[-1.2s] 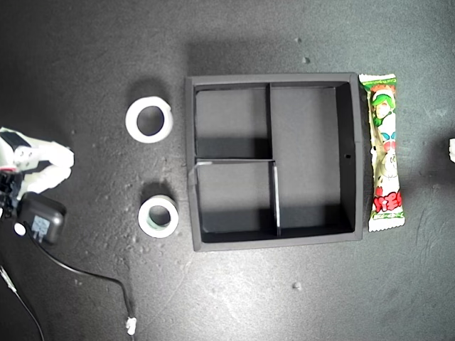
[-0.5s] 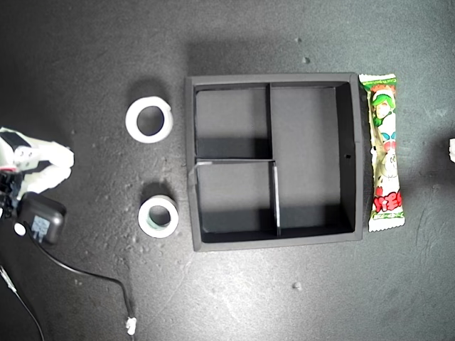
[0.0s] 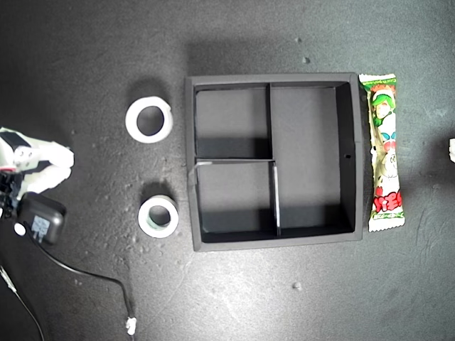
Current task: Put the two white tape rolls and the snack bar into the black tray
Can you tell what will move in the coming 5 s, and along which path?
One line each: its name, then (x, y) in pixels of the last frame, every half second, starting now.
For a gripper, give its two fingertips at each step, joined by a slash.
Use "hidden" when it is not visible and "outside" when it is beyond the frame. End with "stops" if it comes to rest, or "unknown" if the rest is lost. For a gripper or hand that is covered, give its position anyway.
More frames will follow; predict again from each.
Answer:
wider white tape roll: (149, 120) (149, 120) (149, 120) (149, 120) (149, 120) (158, 119) (201, 115) (238, 110) (246, 107) (253, 105) (253, 105)
colorful wrapped snack bar: (384, 153) (384, 153) (384, 153) (384, 153) (384, 153) (384, 153) (384, 153) (384, 153) (384, 153) (384, 153) (409, 156)
black divided tray: (274, 161) (274, 161) (274, 161) (274, 161) (274, 161) (275, 161) (280, 157) (284, 154) stops
robot's left gripper: (55, 169)/(55, 169) (55, 169)/(55, 169) (104, 156)/(104, 155) (122, 157)/(124, 147) (134, 154)/(142, 142) (131, 135)/(139, 124) (163, 128)/(164, 126) (220, 124)/(222, 122) (228, 123)/(234, 117) (222, 123)/(234, 109) (161, 194)/(170, 179)
robot's right gripper: (450, 155)/(450, 155) (450, 155)/(450, 155) (430, 147)/(430, 147) (421, 153)/(421, 153) (419, 168)/(419, 168) (421, 194)/(421, 192) (443, 167)/(443, 166) (438, 191)/(437, 190) (423, 192)/(422, 192) (410, 179)/(394, 170) (397, 152)/(390, 147)

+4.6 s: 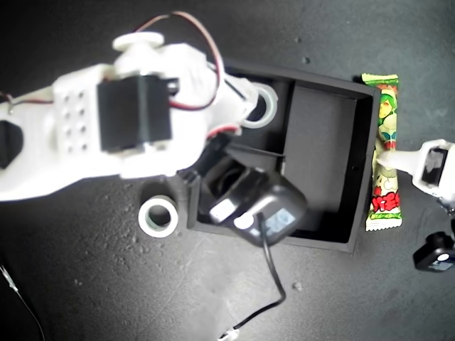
smaller white tape roll: (159, 217) (159, 217) (159, 217) (159, 217) (159, 216) (153, 216) (156, 227) (216, 224) (247, 207) (250, 193) (250, 200)
colorful wrapped snack bar: (384, 153) (418, 157) (428, 143) (396, 124) (333, 150) (320, 161) (329, 143) (315, 143) (306, 148) stops
robot's left gripper: (214, 127)/(226, 111) (144, 208)/(154, 191) (90, 173)/(94, 159) (144, 239)/(151, 228) (148, 245)/(154, 234) (145, 244)/(152, 233) (150, 231)/(151, 229) (206, 236)/(207, 234) (213, 207)/(216, 204) (223, 211)/(237, 194) (160, 185)/(160, 184)
robot's right gripper: (403, 173)/(387, 164) (405, 150)/(403, 148) (434, 156)/(435, 153) (391, 116)/(390, 115) (324, 147)/(323, 146) (313, 163)/(312, 162) (320, 130)/(319, 130) (344, 153)/(327, 150) (435, 129)/(435, 129) (448, 133)/(448, 133) outside

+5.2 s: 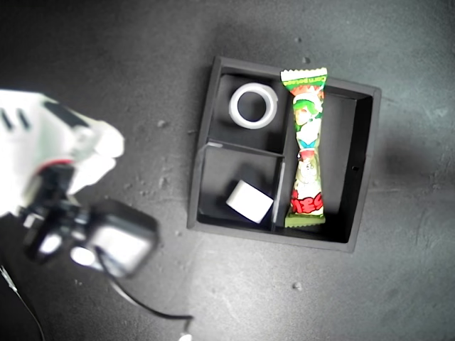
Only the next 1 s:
robot's left gripper: (107, 158)/(107, 157) (58, 176)/(58, 176) (57, 177)/(57, 176)
robot's right gripper: outside (451, 158)/(451, 158) (446, 164)/(446, 164)

